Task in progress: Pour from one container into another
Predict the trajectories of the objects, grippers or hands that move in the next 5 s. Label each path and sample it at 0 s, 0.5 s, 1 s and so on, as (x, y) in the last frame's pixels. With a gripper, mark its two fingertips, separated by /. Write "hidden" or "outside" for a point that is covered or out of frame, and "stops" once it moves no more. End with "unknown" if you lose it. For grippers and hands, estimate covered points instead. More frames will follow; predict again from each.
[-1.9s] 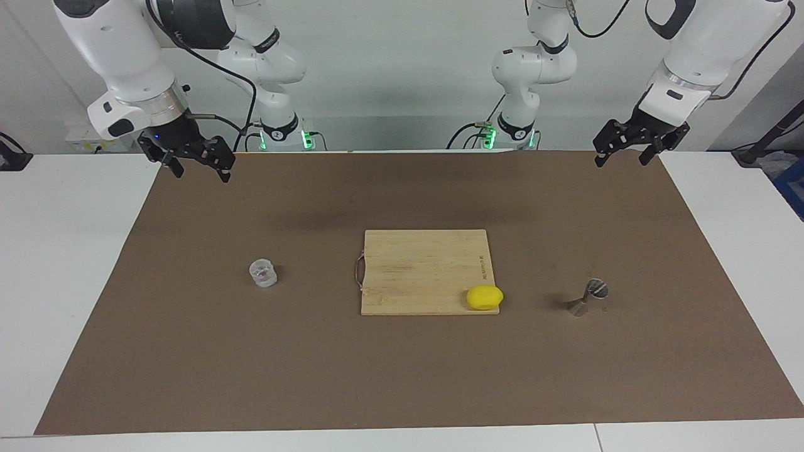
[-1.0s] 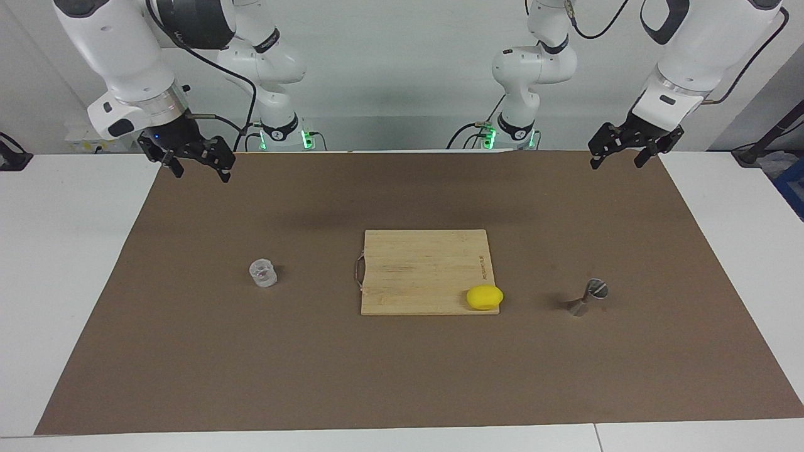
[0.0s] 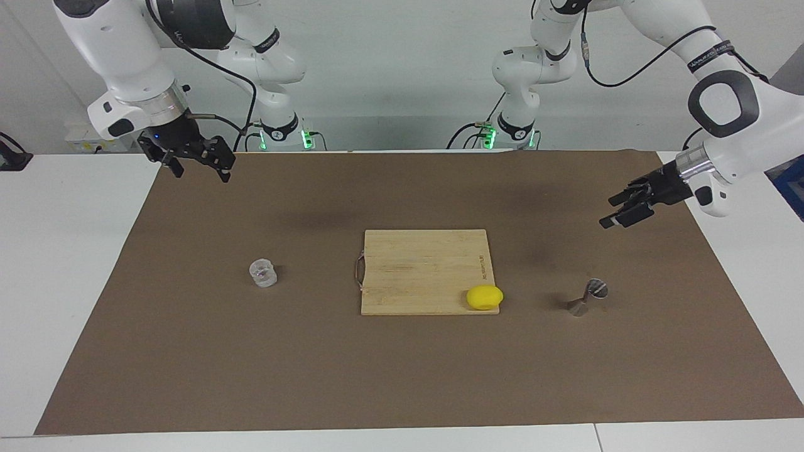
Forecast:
metal jigger: (588, 298) (588, 298) (588, 298) (588, 298) (588, 298) (588, 298) (588, 298) (578, 298) (511, 290) (444, 281) (394, 275)
robot's left gripper: (604, 225)/(611, 204) (625, 267)/(600, 235) (625, 287)/(596, 256) (622, 298)/(592, 269) (615, 303)/(584, 274) (609, 302)/(583, 277) (602, 299)/(586, 284) (601, 300)/(585, 285) (510, 283)/(498, 264) (415, 271)/(405, 253) (397, 276)/(387, 259)
robot's right gripper: (182, 174)/(225, 179) (182, 174)/(225, 179) (182, 174)/(225, 179) (187, 174)/(231, 178) (191, 175)/(236, 179) (191, 175)/(236, 179) (193, 174)/(236, 179) (194, 174)/(235, 180) (205, 190)/(234, 207) (220, 230)/(227, 260) (232, 253)/(230, 286)

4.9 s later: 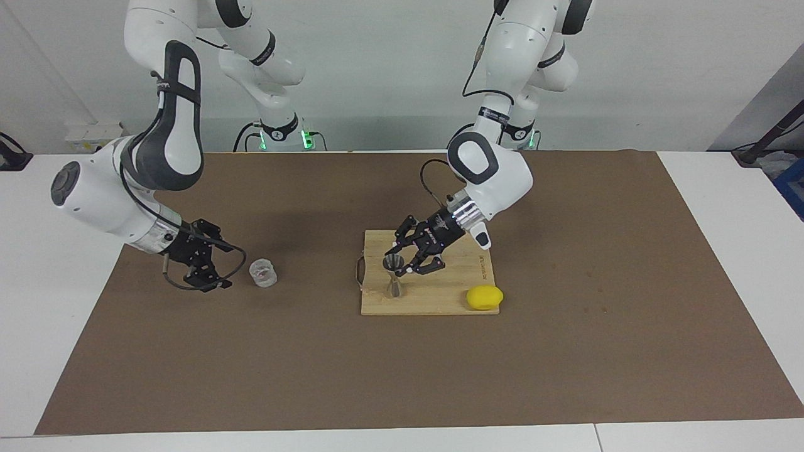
small clear cup: (263, 272) (263, 272) (263, 272) (263, 272) (263, 272) (263, 272) (261, 273) (276, 278) (307, 282) (335, 281) (355, 279)
robot's left gripper: (397, 275)/(388, 259) (397, 277)/(387, 260) (392, 274)/(382, 258) (392, 276)/(382, 258) (398, 274)/(382, 243) (437, 264)/(425, 234) (531, 269)/(522, 243) (588, 269)/(588, 244) (604, 242)/(629, 227) (600, 197)/(638, 195) (597, 160)/(639, 159)
robot's right gripper: (231, 252)/(229, 285) (234, 260)/(228, 293) (251, 259)/(247, 290) (259, 262)/(254, 292) (263, 262)/(259, 292) (265, 267)/(262, 289) (263, 271)/(261, 287) (276, 274)/(272, 292) (308, 278)/(303, 297) (335, 277)/(329, 296) (353, 277)/(347, 296)

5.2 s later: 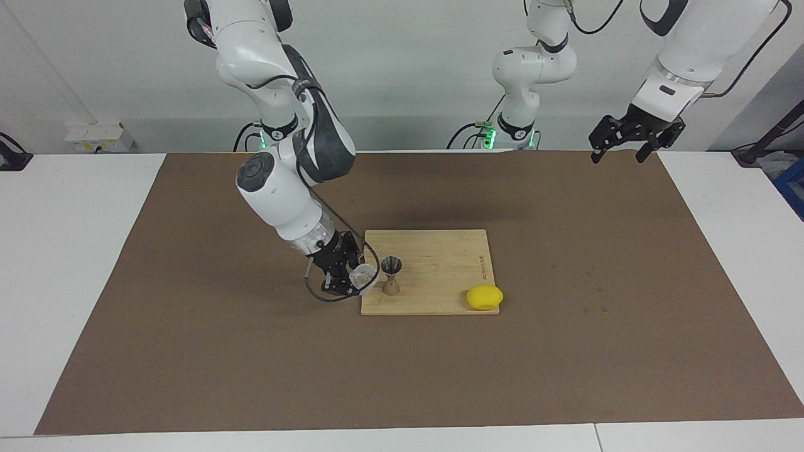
small clear cup: (363, 277) (368, 276) (379, 271) (376, 271) (372, 270) (367, 268) stops
robot's right gripper: (360, 275)/(355, 293) (359, 276)/(356, 294) (369, 272)/(369, 288) (365, 271)/(367, 288) (361, 269)/(363, 285) (360, 265)/(364, 281) (360, 262)/(366, 278) stops

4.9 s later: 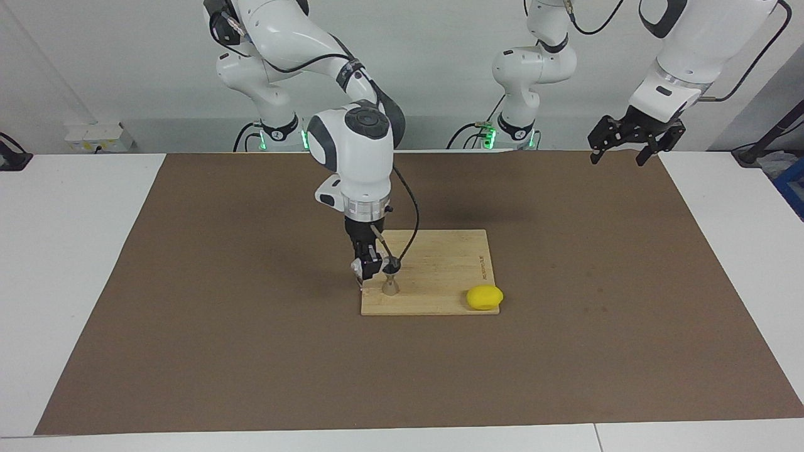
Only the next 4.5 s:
small clear cup: (366, 266) (366, 266) (352, 270) (316, 280) (276, 285) (267, 281) stops
robot's right gripper: (360, 262)/(367, 277) (359, 263)/(363, 280) (345, 270)/(345, 288) (313, 279)/(311, 298) (274, 282)/(271, 300) (261, 280)/(258, 297) (269, 276)/(267, 292) (263, 269)/(257, 300) (249, 255)/(251, 283) (246, 237)/(269, 256)

